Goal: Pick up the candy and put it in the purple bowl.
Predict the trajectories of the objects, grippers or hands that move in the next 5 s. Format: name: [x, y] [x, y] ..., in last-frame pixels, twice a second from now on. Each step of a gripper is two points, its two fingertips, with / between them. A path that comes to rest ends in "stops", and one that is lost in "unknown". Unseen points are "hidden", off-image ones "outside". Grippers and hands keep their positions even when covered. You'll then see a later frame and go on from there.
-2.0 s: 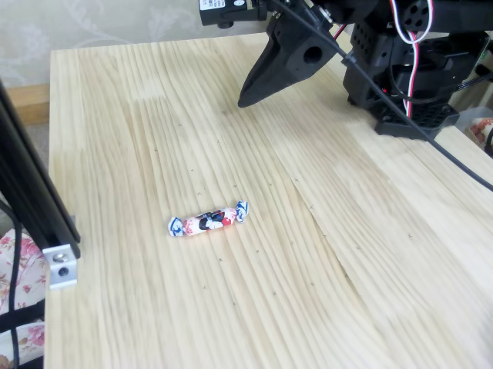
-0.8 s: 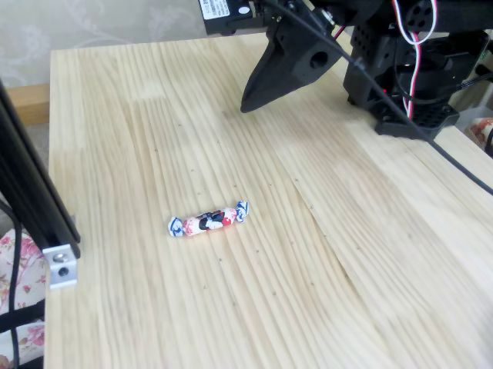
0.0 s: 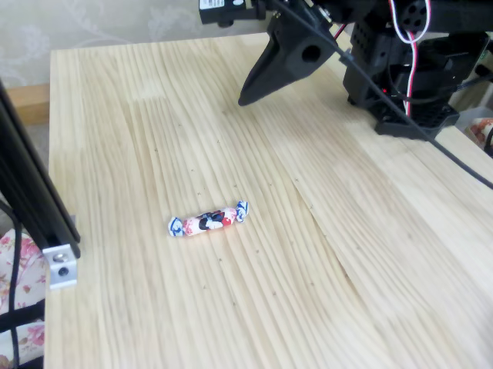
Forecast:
wrapped candy: [209, 220] [209, 220] [209, 220] [209, 220] [209, 220] [209, 220] [210, 220] [212, 220] [246, 200] [330, 148] [415, 96]
black gripper: [242, 105]/[240, 101] [239, 108]/[237, 103] [237, 112]/[234, 105] [232, 126]/[228, 118] [217, 182]/[211, 172] [221, 216]/[207, 191] [222, 229]/[207, 200] [217, 232]/[207, 210] [252, 212]/[239, 195] [343, 158]/[321, 143] [435, 103]/[403, 91]

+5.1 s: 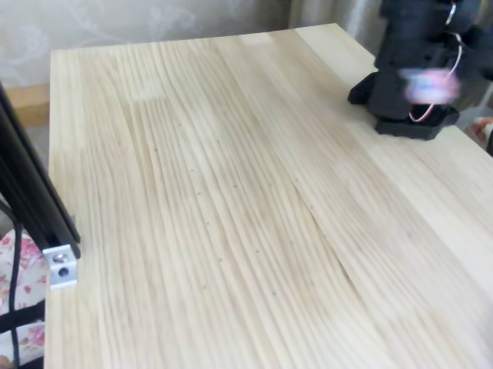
black gripper: [453, 92]/[420, 81] outside outside outside outside [357, 144]/[346, 134] [323, 133]/[315, 125] [289, 122]/[284, 117] [262, 114]/[260, 110] stops

